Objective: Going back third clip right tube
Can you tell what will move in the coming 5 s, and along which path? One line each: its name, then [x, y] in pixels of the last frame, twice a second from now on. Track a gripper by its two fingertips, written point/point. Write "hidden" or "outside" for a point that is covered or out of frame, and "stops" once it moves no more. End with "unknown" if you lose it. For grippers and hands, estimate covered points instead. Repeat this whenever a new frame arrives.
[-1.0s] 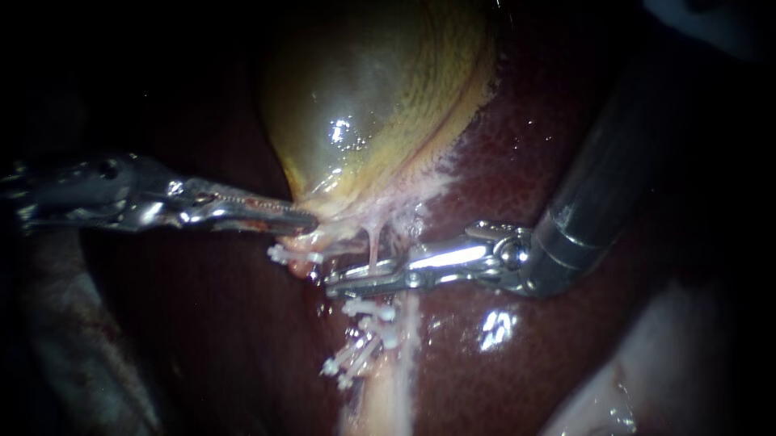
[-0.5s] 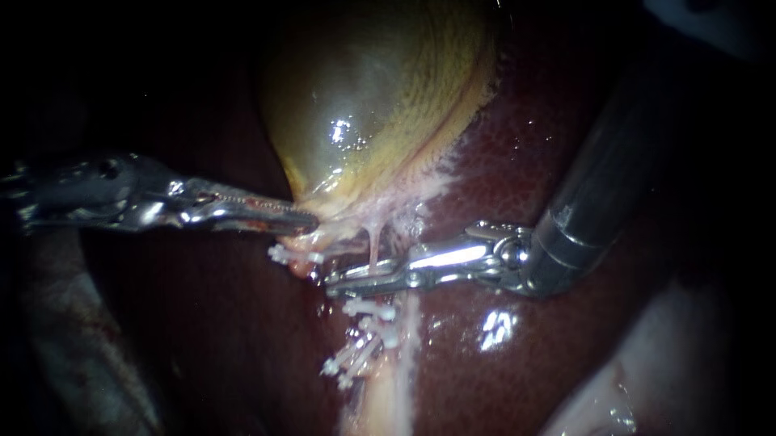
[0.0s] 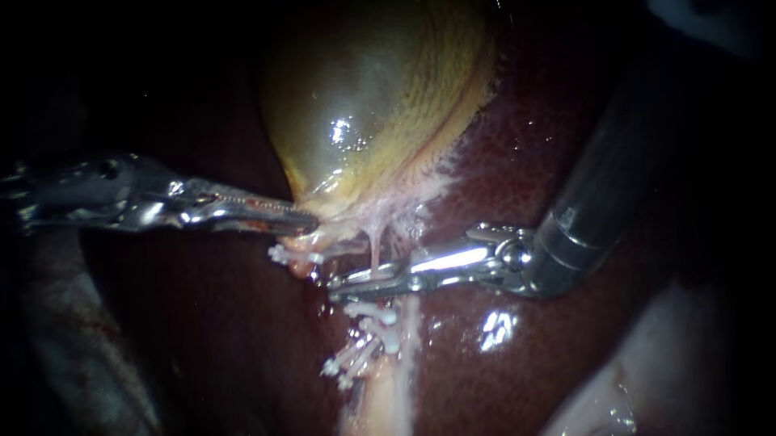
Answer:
white surgical clip: [365, 285] [367, 279] [371, 276] [375, 275] [378, 274] [375, 269] stops
right gripper: [330, 283]/[330, 297] [333, 276]/[336, 309] [337, 270]/[346, 314] [343, 267]/[352, 316] [348, 263]/[357, 315] [348, 259]/[352, 299] [336, 262]/[337, 298] [336, 262]/[333, 299] [356, 257]/[357, 296] [408, 252]/[417, 297] [452, 230]/[463, 282]

